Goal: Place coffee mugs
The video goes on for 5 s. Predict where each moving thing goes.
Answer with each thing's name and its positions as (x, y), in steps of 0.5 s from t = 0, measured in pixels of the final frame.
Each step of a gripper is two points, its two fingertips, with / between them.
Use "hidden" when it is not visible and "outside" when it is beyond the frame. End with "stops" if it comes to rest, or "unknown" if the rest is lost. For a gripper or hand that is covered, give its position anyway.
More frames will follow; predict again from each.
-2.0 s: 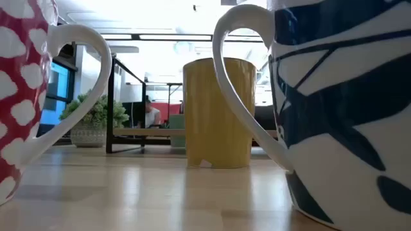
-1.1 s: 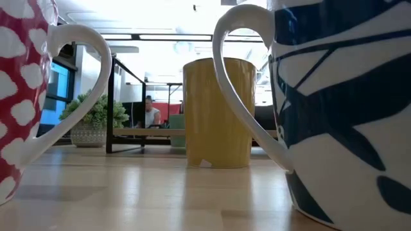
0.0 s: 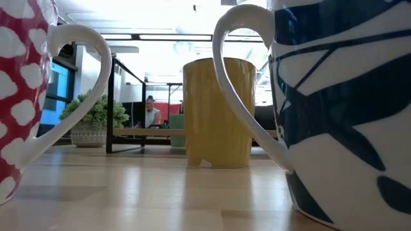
robot's left gripper: (46, 10)/outside outside outside (95, 13)/(86, 0) (102, 27)/(98, 17) (102, 35)/(102, 28) (96, 2)/outside (93, 7)/outside (94, 16)/(90, 6) (94, 20)/(90, 11) (94, 24)/(91, 14)
robot's right gripper: (390, 19)/(370, 30) (391, 19)/(370, 30) (391, 19)/(370, 30) (377, 15)/(360, 25) (350, 15)/(339, 23) outside outside/(331, 2) (330, 15)/(331, 20) (331, 16)/(335, 18) (325, 47)/(331, 47) (329, 62)/(334, 63)

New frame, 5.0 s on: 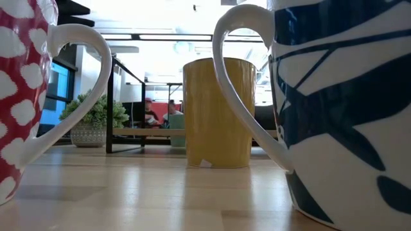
robot's right gripper: (329, 62)/(334, 63) (331, 95)/(338, 96) (326, 107)/(337, 106) (318, 125)/(329, 124) (309, 114)/(320, 113) (331, 116)/(343, 114) (327, 131)/(340, 131) (323, 129)/(331, 128) (327, 126)/(327, 126) (319, 106)/(319, 106) (293, 72)/(293, 72)

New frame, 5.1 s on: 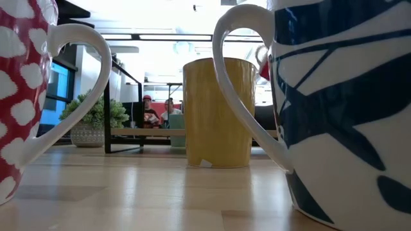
red and white mug: (276, 64) (248, 53) hidden hidden hidden hidden hidden hidden hidden hidden hidden
robot's right gripper: (287, 65)/(287, 65) (257, 60)/(257, 60) (231, 84)/(231, 84) (220, 93)/(220, 93) (227, 96)/(227, 96) (227, 98)/(227, 98) (229, 99)/(229, 99) (230, 99)/(230, 99) (230, 99)/(230, 99) (223, 97)/(228, 98) (219, 91)/(225, 92)

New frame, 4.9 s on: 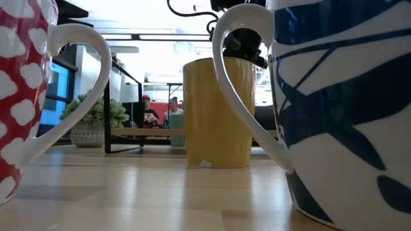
robot's left gripper: (93, 27)/(89, 18) (93, 27)/(89, 18) (93, 29)/(89, 20) (94, 21)/(90, 11) (94, 21)/(90, 10) (94, 5)/outside (109, 1)/outside outside (175, 26)/(180, 21) (186, 75)/(192, 72) (183, 101)/(189, 98)
robot's right gripper: (222, 96)/(228, 97) (206, 48)/(211, 52) (269, 28)/(271, 29) (321, 21)/(321, 26) (327, 32)/(322, 39) (333, 30)/(326, 38) (323, 33)/(318, 41) (320, 34)/(316, 41) (321, 33)/(316, 41) (324, 34)/(319, 41) (327, 42)/(323, 50)

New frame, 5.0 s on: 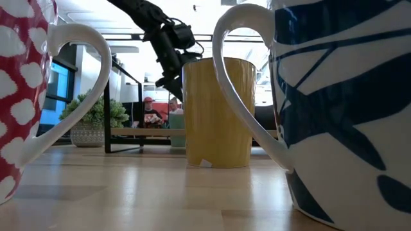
green mug: (182, 131) (182, 131) (182, 131) (182, 131) (182, 131) (181, 131) (178, 121) (172, 97) (171, 87) (171, 96) (174, 104)
robot's left gripper: (183, 101)/(189, 98) (181, 103)/(186, 102) (180, 105)/(185, 103) (178, 115)/(184, 115) (181, 124)/(186, 124) (185, 123)/(188, 123) (187, 118)/(187, 118) (180, 85)/(180, 85) (176, 75)/(176, 75) (174, 87)/(174, 87) (178, 95)/(178, 95)
robot's right gripper: (327, 42)/(323, 50) (327, 42)/(323, 50) (327, 42)/(323, 49) (326, 42)/(322, 50) (326, 42)/(322, 50) (326, 42)/(322, 50) (326, 42)/(322, 50) (323, 45)/(318, 51) (321, 45)/(317, 52) (319, 44)/(316, 51) (316, 37)/(313, 44)

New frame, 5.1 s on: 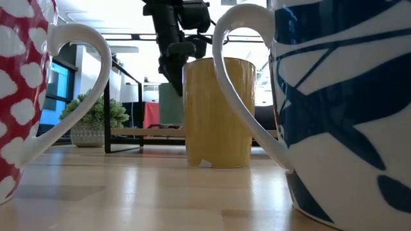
robot's left gripper: (180, 95)/(180, 95) (186, 93)/(186, 93) (186, 98)/(186, 98) (186, 98)/(186, 98) (185, 98)/(186, 98) (182, 86)/(184, 84) (168, 51)/(168, 45) (112, 12)/(107, 3) (71, 7)/outside (109, 11)/outside outside
robot's right gripper: (316, 37)/(313, 44) (316, 37)/(313, 44) (316, 37)/(313, 44) (318, 36)/(314, 43) (320, 34)/(316, 42) (320, 35)/(316, 43) (314, 12)/(308, 19) outside/(298, 2) outside outside/(293, 3) outside/(275, 1)

